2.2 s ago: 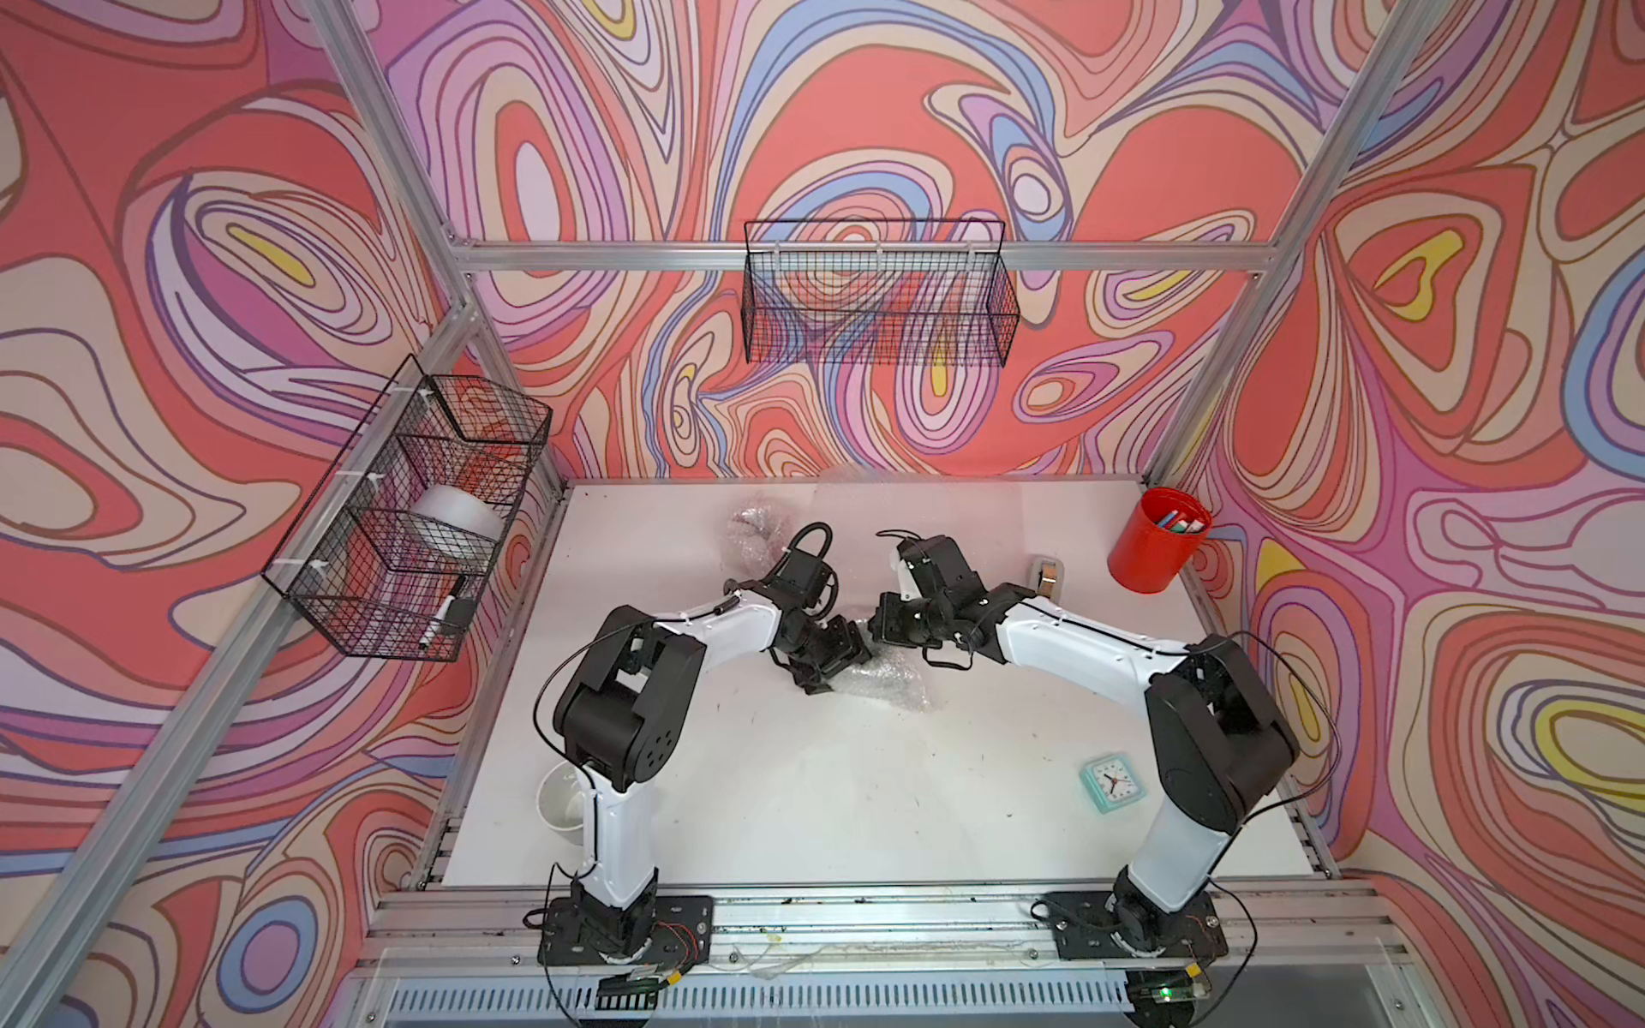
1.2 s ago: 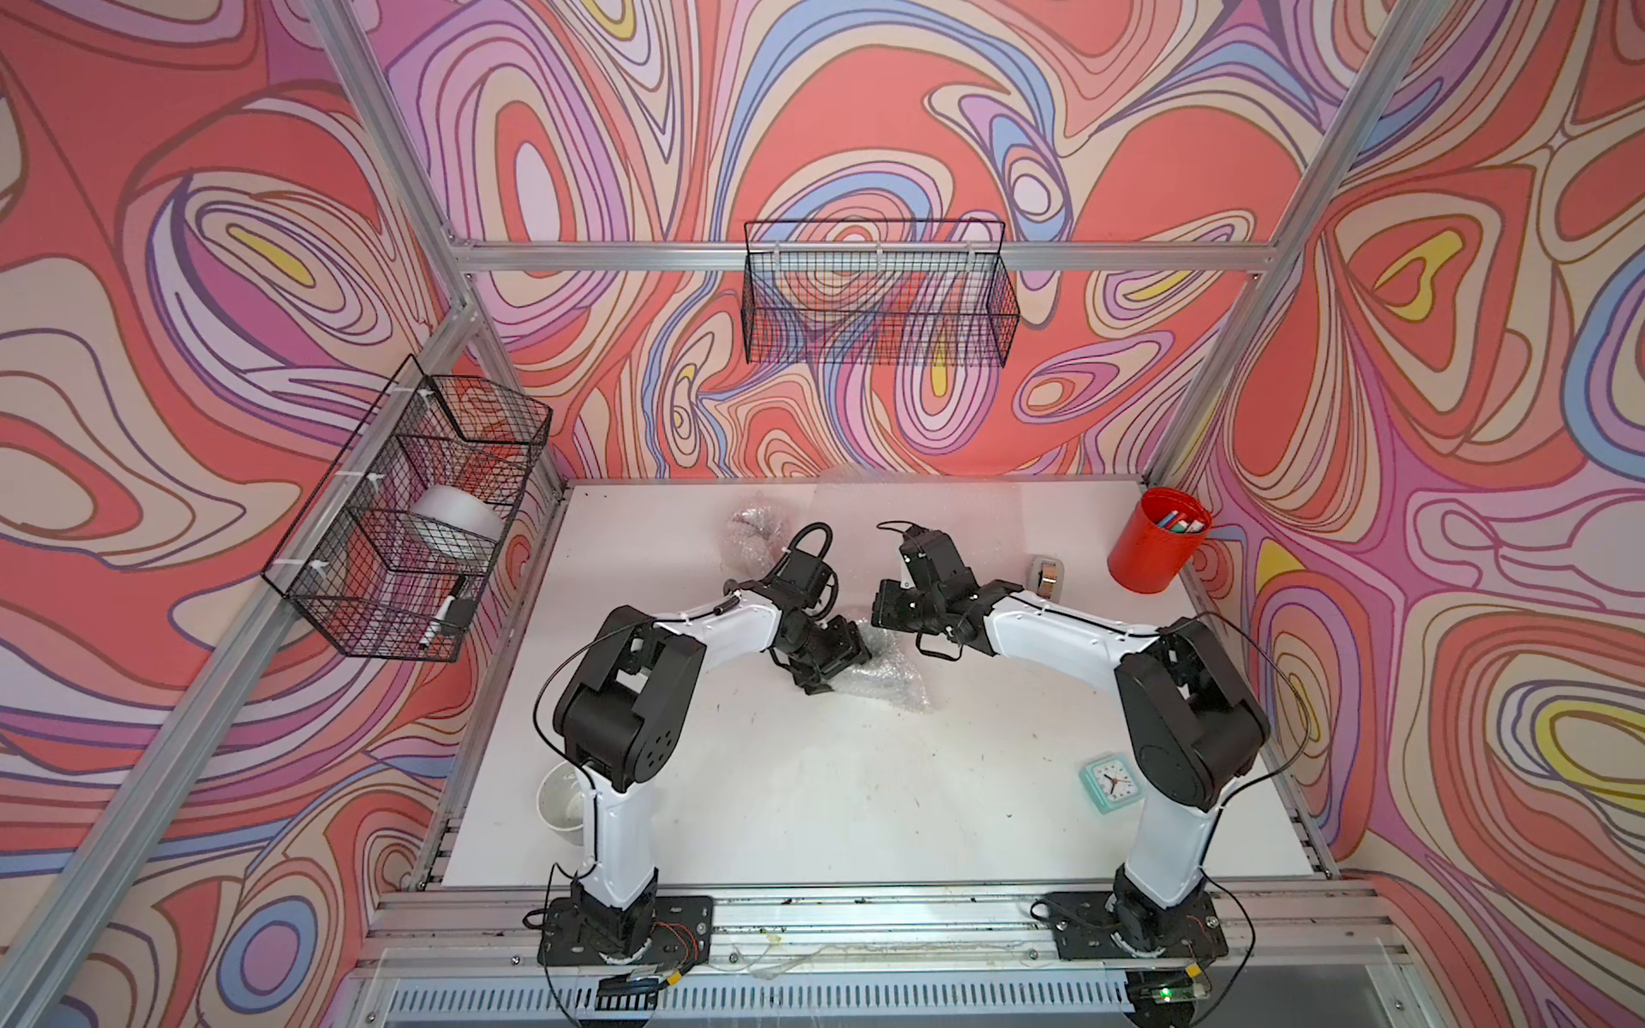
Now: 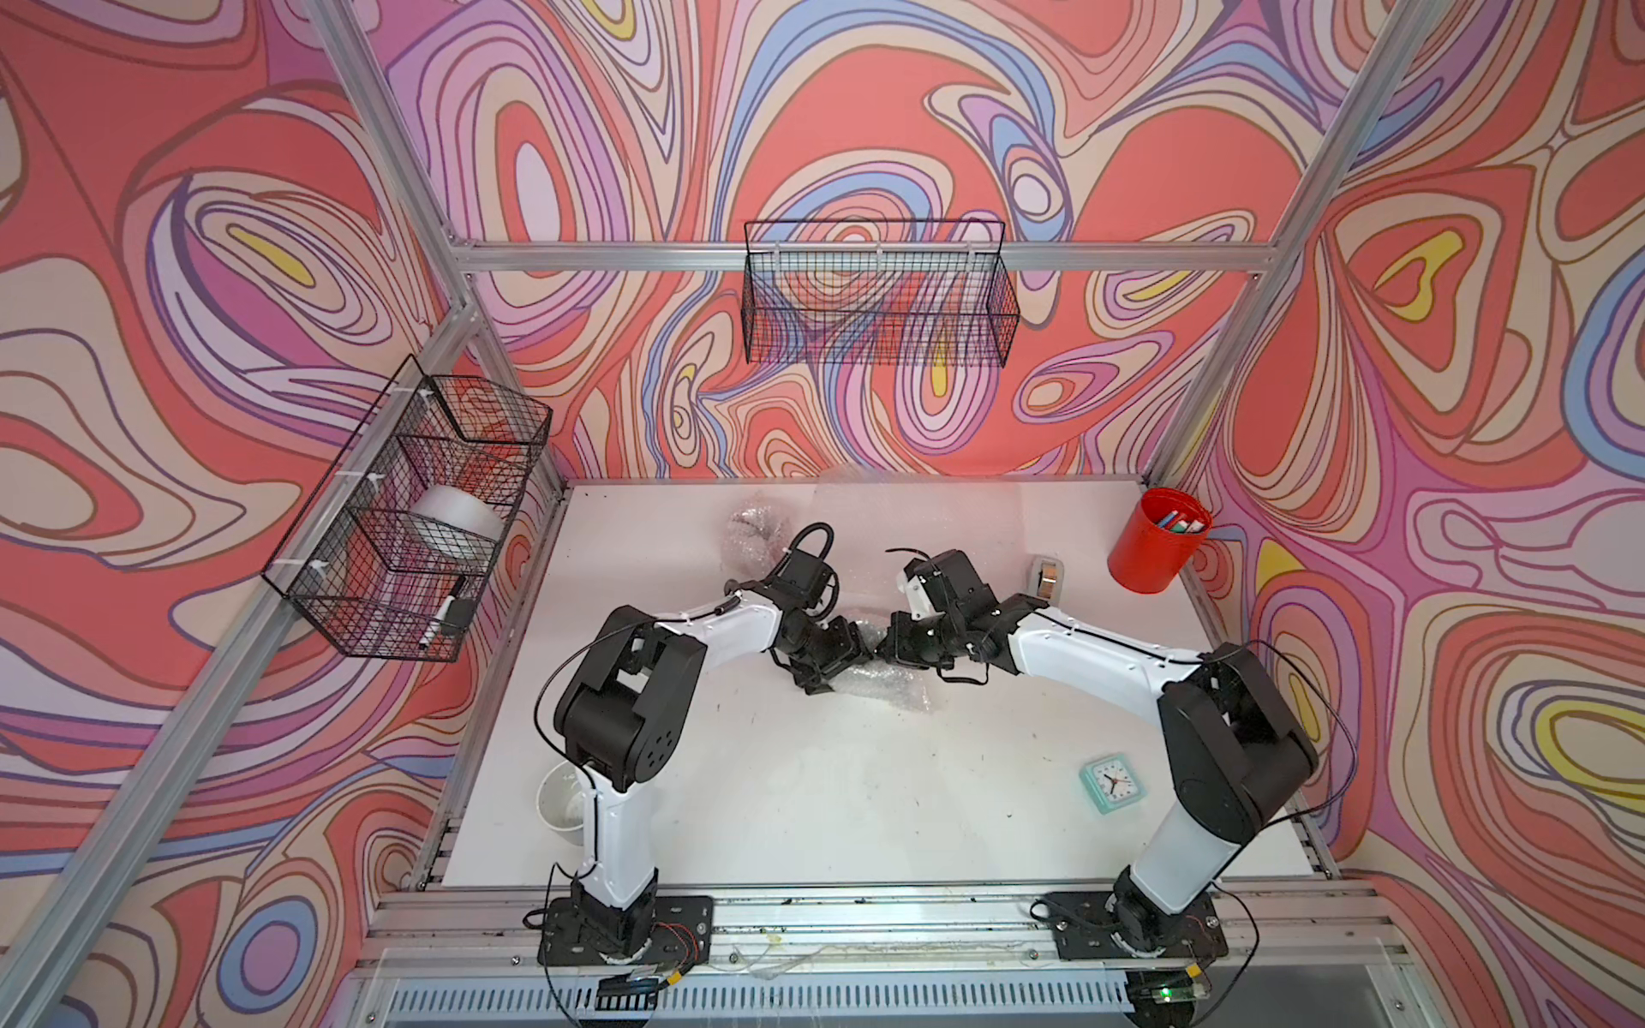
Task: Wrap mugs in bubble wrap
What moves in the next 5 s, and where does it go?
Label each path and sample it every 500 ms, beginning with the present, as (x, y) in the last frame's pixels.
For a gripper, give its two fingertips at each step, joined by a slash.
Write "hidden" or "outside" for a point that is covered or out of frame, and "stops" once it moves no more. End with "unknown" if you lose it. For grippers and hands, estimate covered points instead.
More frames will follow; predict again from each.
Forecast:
bubble-wrapped mug: (874, 666) (874, 660) (866, 650) (850, 644) (834, 638) (817, 632) (817, 632) (817, 632) (817, 632) hidden hidden
bubble wrap sheet: (930, 542) (930, 542) (930, 542) (930, 542) (930, 542) (930, 542) (930, 542) (930, 542) (944, 557) (978, 593) (1013, 630)
robot's left gripper: (844, 687)/(875, 666) (835, 682)/(874, 658) (803, 642)/(853, 616) (721, 652)/(775, 630) (742, 671)/(806, 667) (773, 657)/(829, 666) (778, 656)/(832, 664) (779, 661)/(828, 668) (793, 648)/(828, 652) (803, 592)/(833, 593) (807, 558)/(860, 556)
robot's right gripper: (879, 652)/(880, 652) (896, 638)/(918, 637) (894, 686)/(931, 671) (826, 672)/(850, 661) (884, 607)/(920, 606) (1002, 534)/(1037, 545) (1009, 544)/(1041, 552) (1010, 547)/(1017, 549) (1038, 485)/(1039, 485) (1107, 482)/(1108, 483) (1020, 526)/(1021, 526)

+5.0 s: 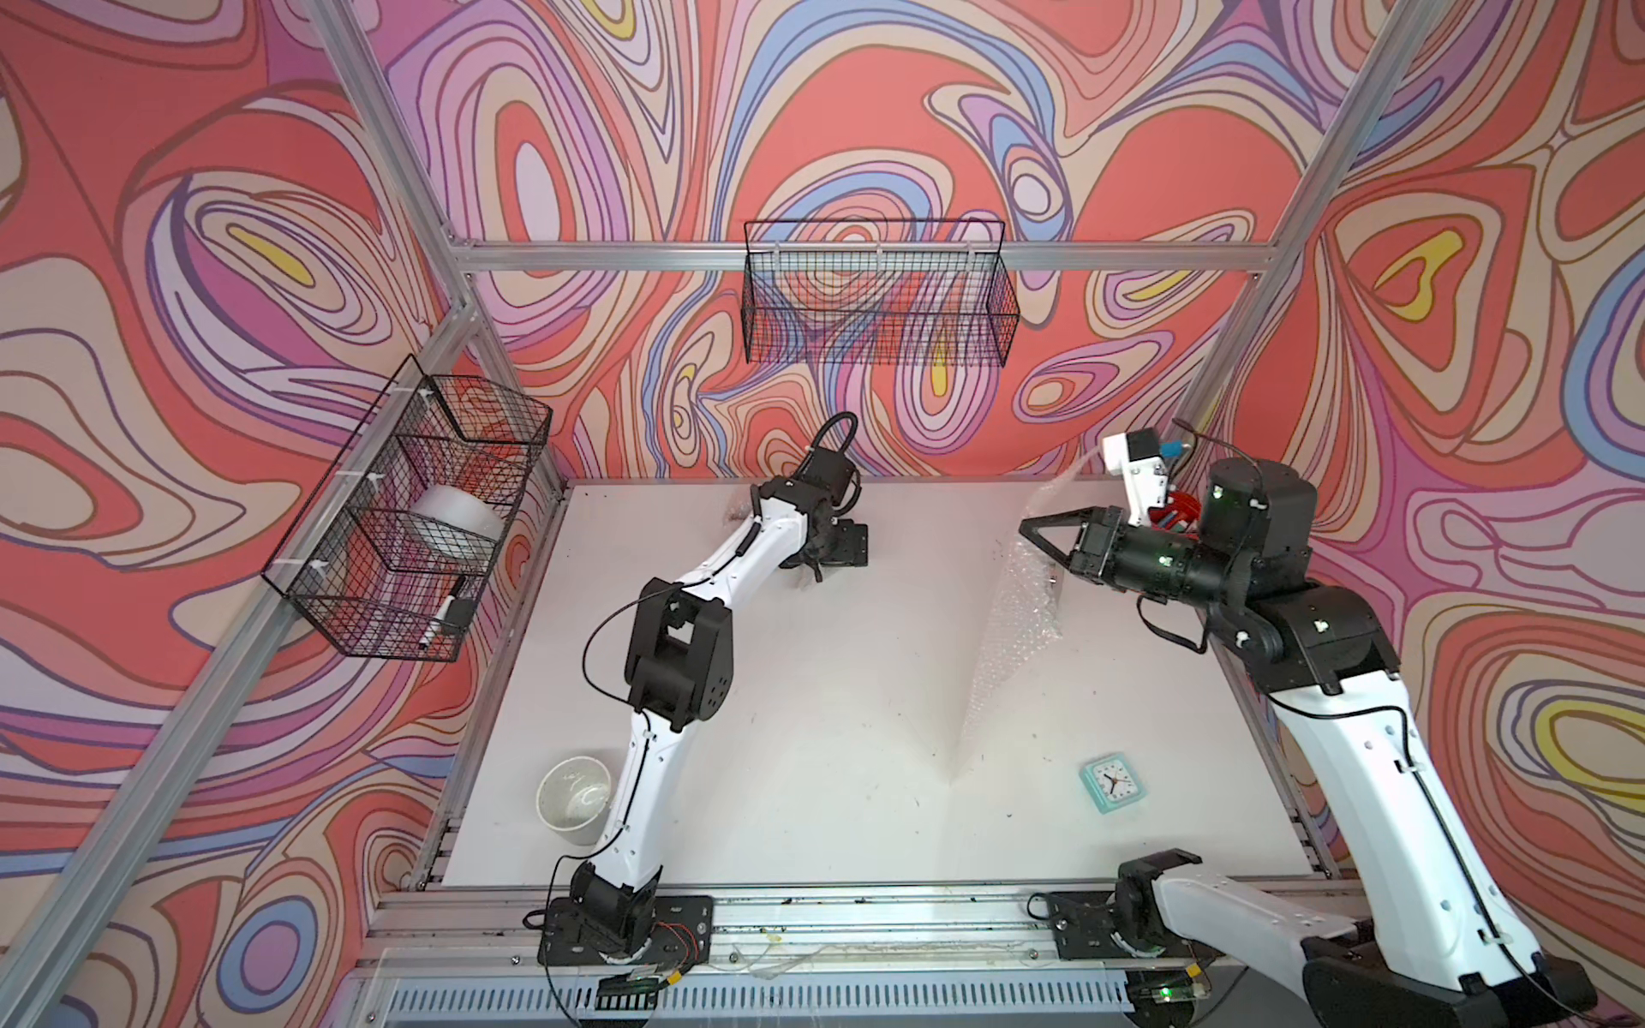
bubble wrap sheet: (1013, 630) (978, 680) (943, 730) (918, 759) (912, 753) (907, 748) (904, 745) (880, 726) (869, 719) stops
robot's left gripper: (807, 558)/(860, 556) (725, 502)/(792, 491) (715, 562)/(781, 552) (712, 586)/(779, 573) (786, 708)/(828, 703) (803, 732)/(834, 726) (810, 730)/(819, 729) (753, 698)/(754, 698) (733, 690)/(738, 689) (680, 622)/(727, 603) (637, 589)/(686, 558)
robot's right gripper: (1021, 526)/(1021, 526) (992, 569)/(993, 569) (1046, 687)/(1047, 687) (986, 697)/(986, 697) (984, 668)/(985, 669) (990, 678)/(991, 678) (992, 688)/(993, 688) (981, 697)/(981, 697) (982, 707)/(1001, 714) (904, 670)/(943, 669) (729, 757)/(758, 729)

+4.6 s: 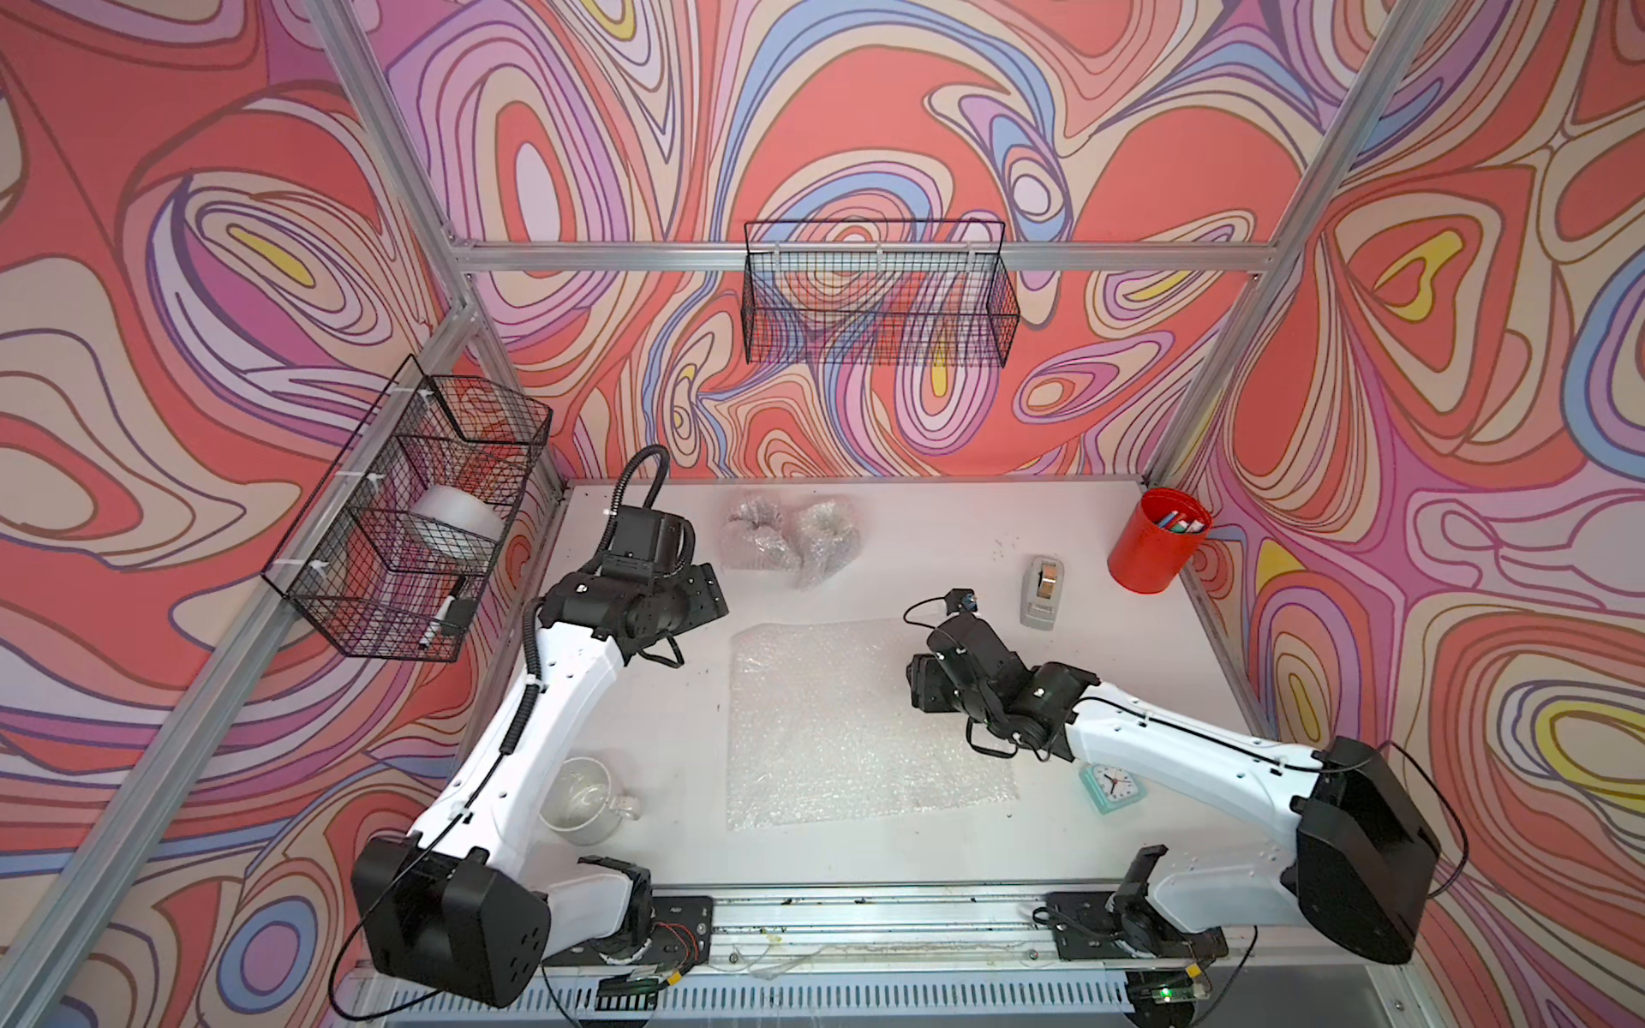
white mug: (583, 799) (583, 799) (583, 799) (583, 799) (591, 794) (608, 781) (745, 673) (856, 652) (857, 663) (861, 678) (859, 695)
robot's left gripper: (670, 615)/(719, 595) (636, 578)/(686, 547) (631, 584)/(684, 557) (624, 580)/(677, 554) (624, 589)/(675, 562) (605, 575)/(660, 548) (648, 634)/(703, 613) (733, 674)/(780, 657) (744, 687)/(788, 668) (749, 693)/(793, 675) (758, 708)/(798, 690)
robot's right gripper: (907, 671)/(945, 671) (693, 777)/(720, 745) (614, 820)/(635, 777) (621, 837)/(639, 793) (611, 822)/(619, 796) (626, 805)/(630, 795) (784, 697)/(793, 690) (869, 693)/(879, 690) (865, 711)/(876, 708) (869, 723)/(879, 721) (841, 727)/(888, 717)

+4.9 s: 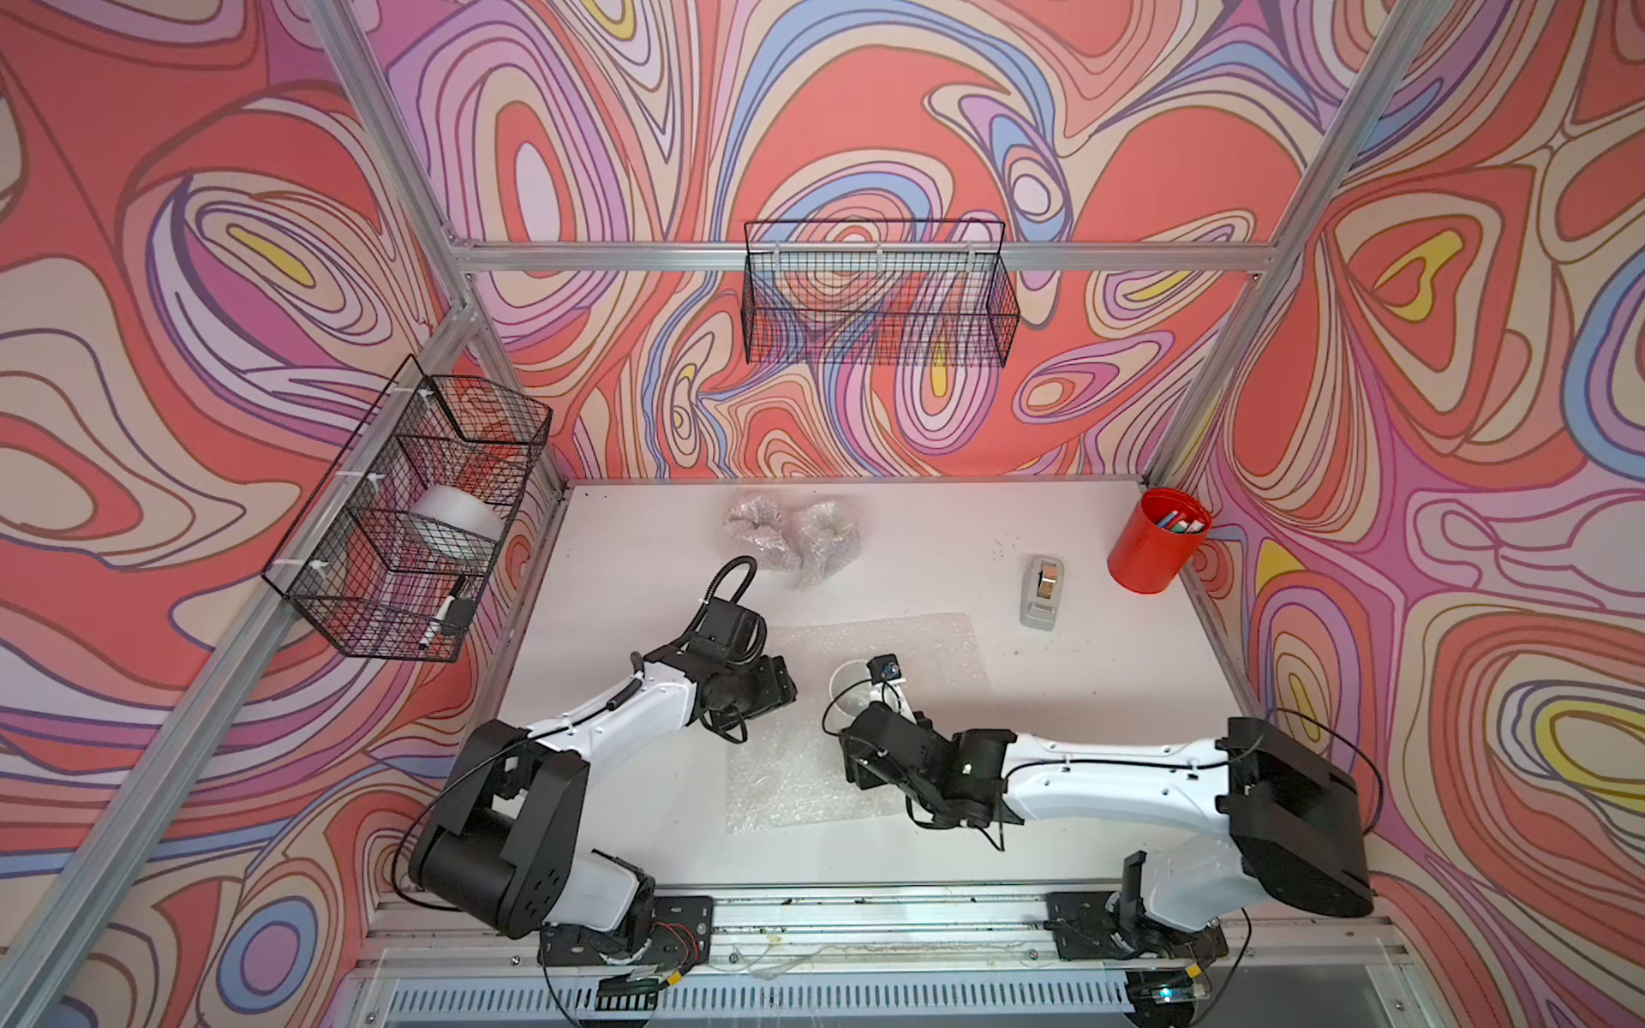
bubble wrap sheet: (864, 717) (861, 717) (861, 717) (861, 717) (834, 719) (817, 722) stops
robot's left gripper: (754, 709)/(795, 690) (760, 698)/(798, 681) (758, 693)/(795, 675) (752, 659)/(792, 643) (767, 668)/(808, 656) (788, 699)/(828, 693) (811, 708)/(852, 704) (816, 708)/(857, 703) stops
robot's right gripper: (841, 735)/(884, 726) (970, 688)/(1007, 701) (997, 792)/(1035, 807) (986, 792)/(1014, 804) (942, 722)/(943, 722) (867, 681)/(868, 681) (862, 692)/(862, 692) (853, 690)/(857, 692) (874, 648)/(902, 654) (875, 693)/(917, 689) (870, 700)/(906, 697)

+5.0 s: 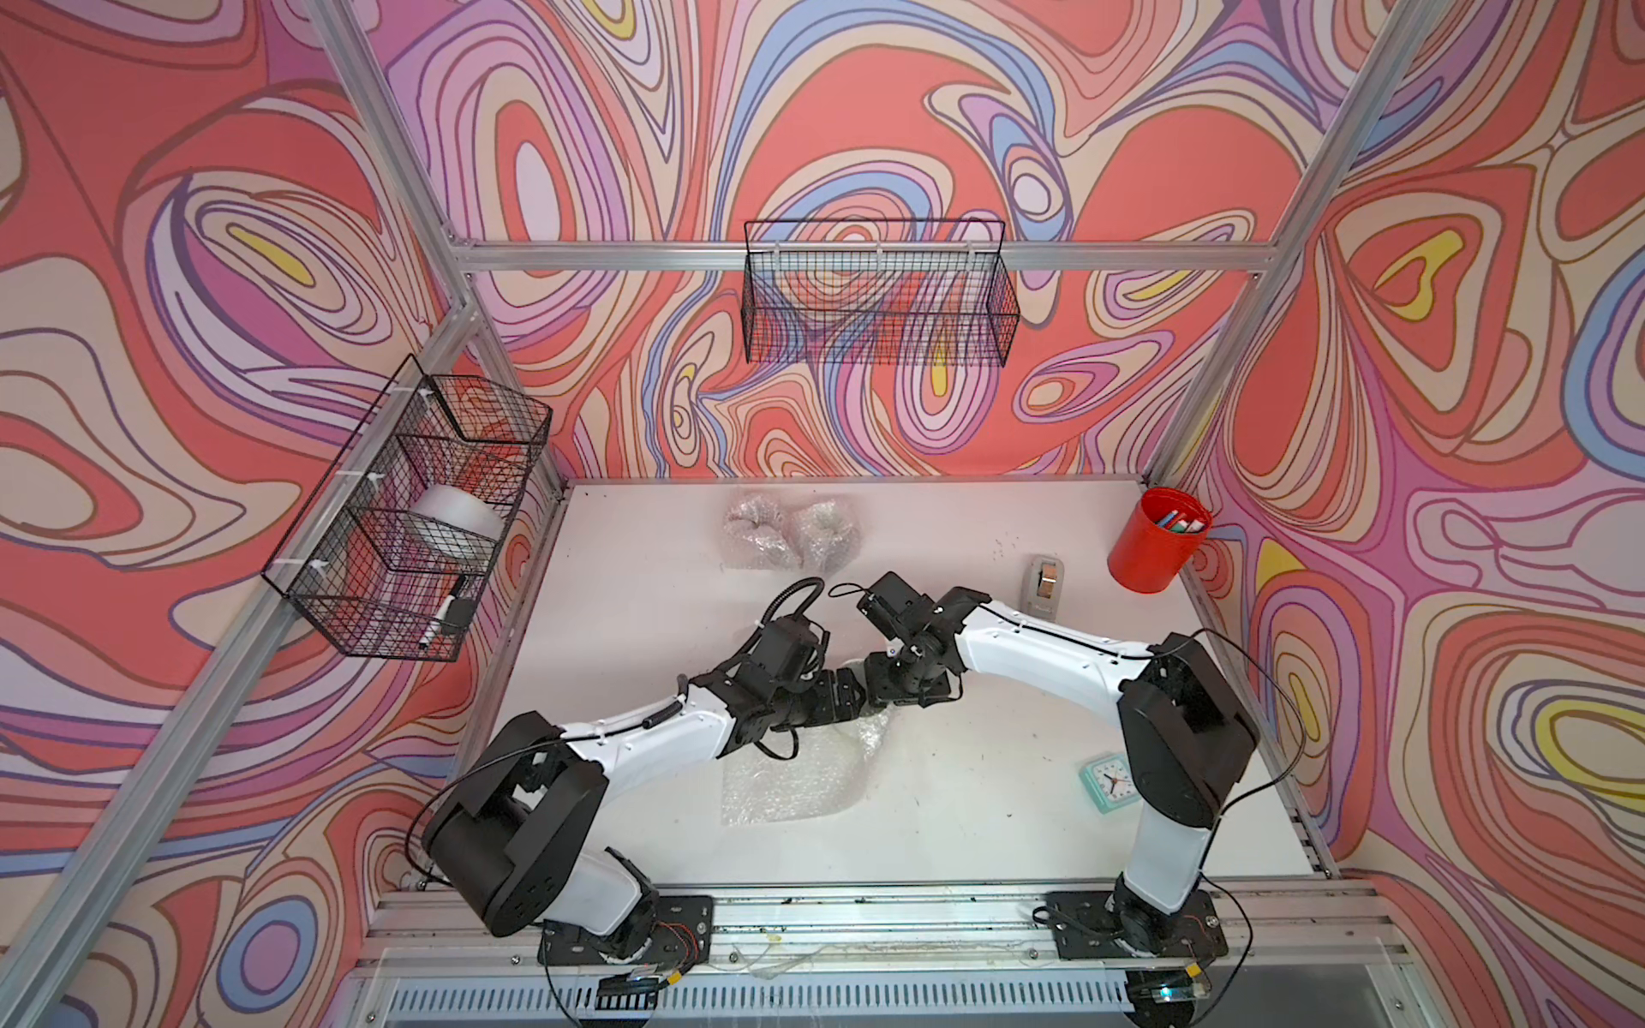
robot's right gripper: (871, 700)/(906, 697) (917, 606)/(970, 617) (911, 595)/(955, 606) (930, 596)/(931, 597) (911, 581)/(911, 581) (870, 626)/(871, 626) (863, 685)/(864, 685) (855, 707)/(856, 707) (853, 702)/(854, 702) (869, 660)/(884, 660) (885, 671)/(916, 667)

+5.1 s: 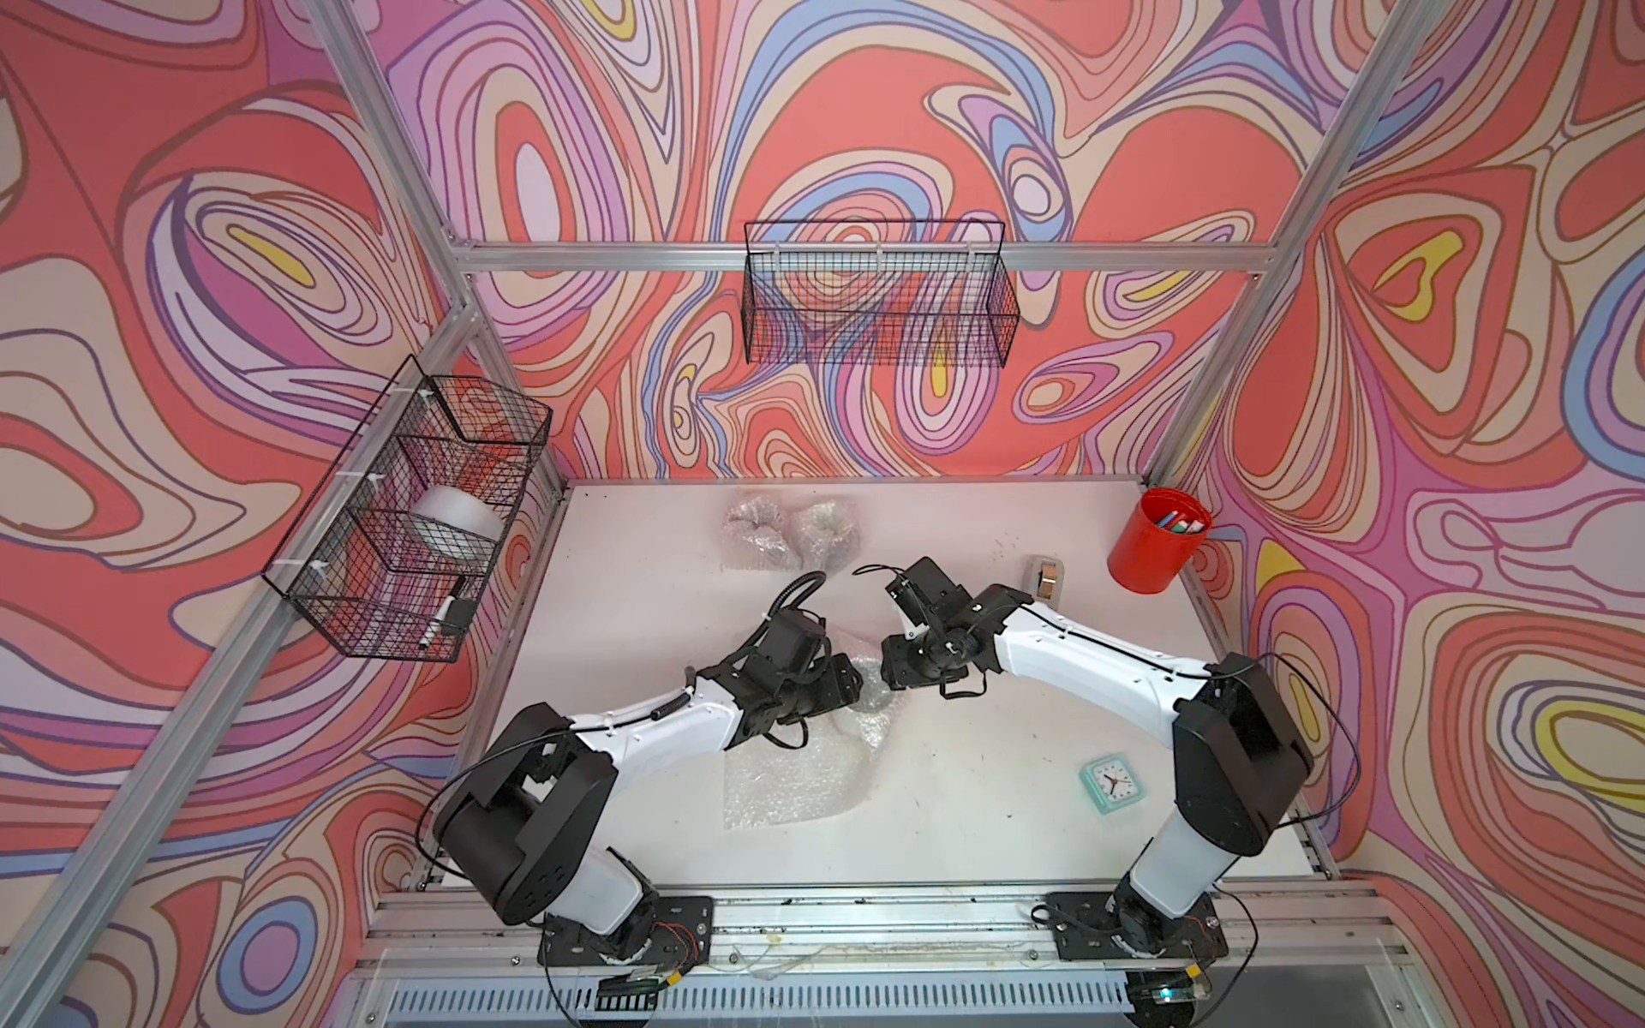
robot's left gripper: (821, 695)/(861, 680) (767, 683)/(811, 666) (710, 655)/(747, 643) (725, 654)/(752, 646) (741, 644)/(751, 642) (764, 627)/(766, 627) (828, 638)/(830, 638) (851, 693)/(851, 693) (855, 688)/(856, 688) (859, 697)/(868, 696) (850, 658)/(850, 658)
robot's right gripper: (884, 675)/(915, 671) (876, 687)/(903, 682) (873, 687)/(899, 682) (874, 687)/(899, 683) (874, 688)/(900, 683) (871, 687)/(899, 683) (867, 688)/(897, 684) (864, 681)/(894, 679) (857, 649)/(899, 645) (857, 672)/(896, 667) (863, 687)/(901, 682)

